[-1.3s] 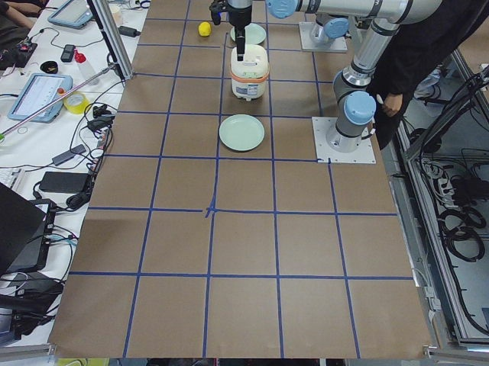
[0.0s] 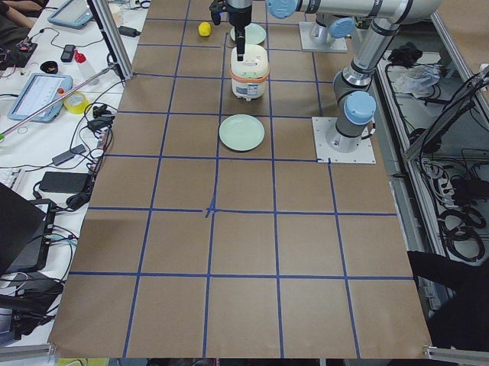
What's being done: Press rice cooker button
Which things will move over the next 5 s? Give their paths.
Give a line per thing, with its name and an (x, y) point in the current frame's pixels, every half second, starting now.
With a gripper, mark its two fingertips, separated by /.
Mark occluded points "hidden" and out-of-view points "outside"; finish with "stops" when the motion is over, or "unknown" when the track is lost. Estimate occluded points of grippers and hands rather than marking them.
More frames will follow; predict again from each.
white rice cooker lid: (250, 59) (250, 59) (250, 59) (250, 59) (250, 59) (250, 59) (250, 59) (250, 59) (250, 58) (250, 54) (250, 50)
right gripper: (240, 36)/(240, 34) (242, 38)/(241, 37) (243, 40)/(243, 39) (245, 42)/(244, 41) (246, 44)/(245, 43) (247, 46)/(247, 44) (249, 47)/(248, 46) (250, 49)/(249, 47) (248, 46)/(247, 44) (245, 42)/(244, 40) (242, 38)/(242, 36)

